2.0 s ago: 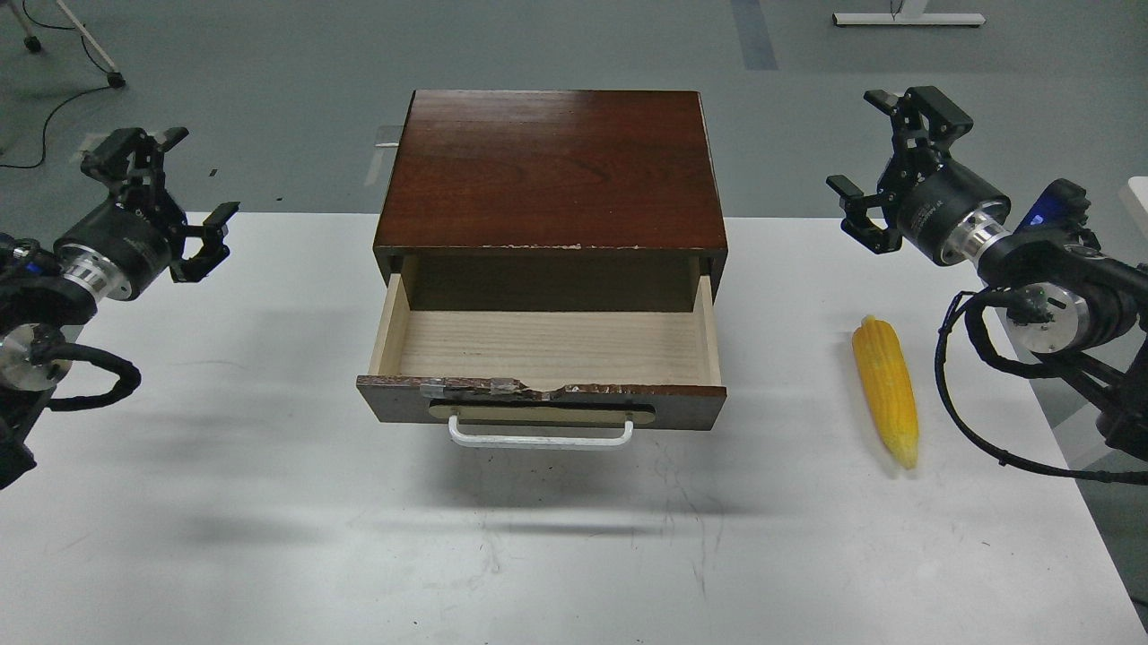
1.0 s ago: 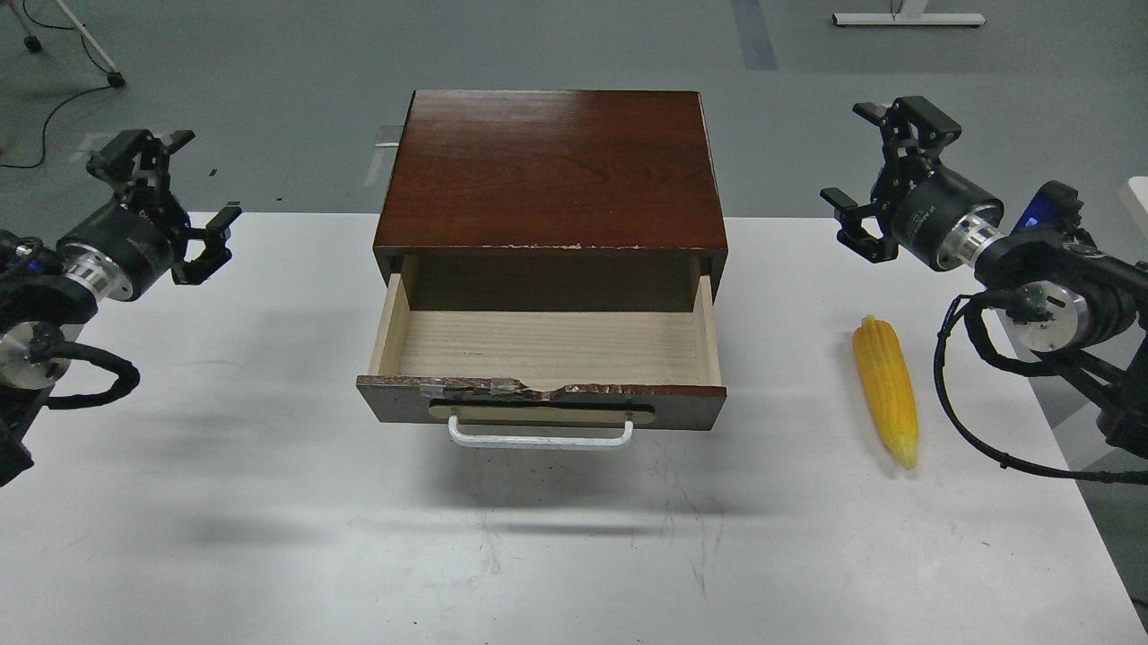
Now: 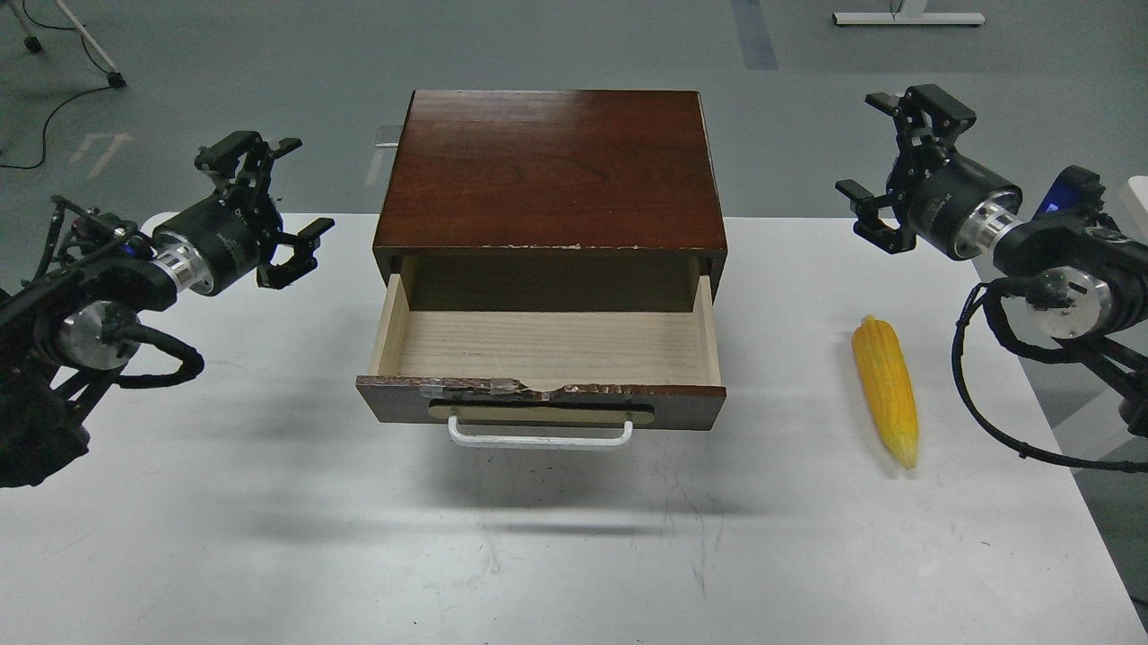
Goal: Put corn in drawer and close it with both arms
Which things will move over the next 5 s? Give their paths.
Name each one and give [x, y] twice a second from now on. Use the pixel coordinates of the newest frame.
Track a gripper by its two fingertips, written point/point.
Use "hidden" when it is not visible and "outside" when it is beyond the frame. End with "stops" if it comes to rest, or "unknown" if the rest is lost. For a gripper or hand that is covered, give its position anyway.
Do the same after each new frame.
yellow corn cob: [886, 391] [886, 391] [884, 393] [875, 394] [822, 114] [489, 164] [498, 290] [501, 347] stops
robot's left gripper: [284, 138]/[319, 210] [283, 146]/[318, 218] [279, 179]/[314, 247] [265, 196]/[300, 263] [257, 194]/[293, 262] [219, 181]/[260, 249] [198, 177]/[240, 246] [192, 176]/[234, 244] [174, 151]/[212, 223] [165, 31]/[178, 98] outside
robot's right gripper: [878, 99]/[847, 179] [871, 216]/[911, 258] [854, 328]/[910, 338] [840, 366]/[840, 366] [786, 38]/[786, 38] [439, 202]/[439, 202] [446, 339]/[461, 251] [472, 323]/[489, 237] outside [914, 126]/[881, 202] [911, 133]/[880, 208]

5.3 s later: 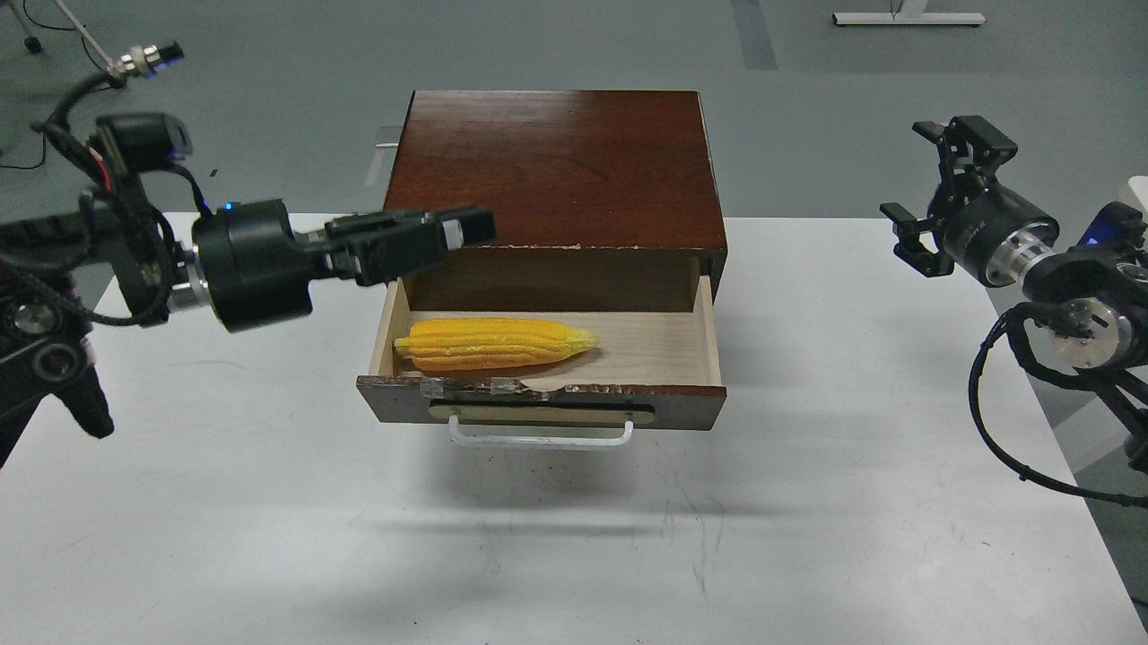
yellow corn cob: [493, 344] [493, 344] [493, 344] [493, 344] [493, 338] [493, 324] [498, 291] hidden hidden hidden hidden
wooden drawer with white handle: [543, 355] [543, 355] [543, 355] [543, 355] [543, 351] [543, 338] [546, 310] [549, 277] [549, 267] stops
robot's left gripper: [492, 266]/[492, 266] [492, 424]/[492, 424] [517, 479]/[517, 479] [504, 465]/[504, 465] [510, 451]/[509, 451] [507, 419]/[504, 419] [520, 386]/[517, 387] [521, 330]/[516, 331] [526, 319]/[520, 321] [531, 324]/[521, 327] [531, 341]/[500, 355]
robot's right gripper: [926, 119]/[891, 193] [949, 130]/[908, 199] [912, 127]/[871, 194] [917, 126]/[876, 194] [916, 134]/[876, 201] [917, 139]/[878, 206] [921, 141]/[881, 209] [916, 148]/[878, 215] stops

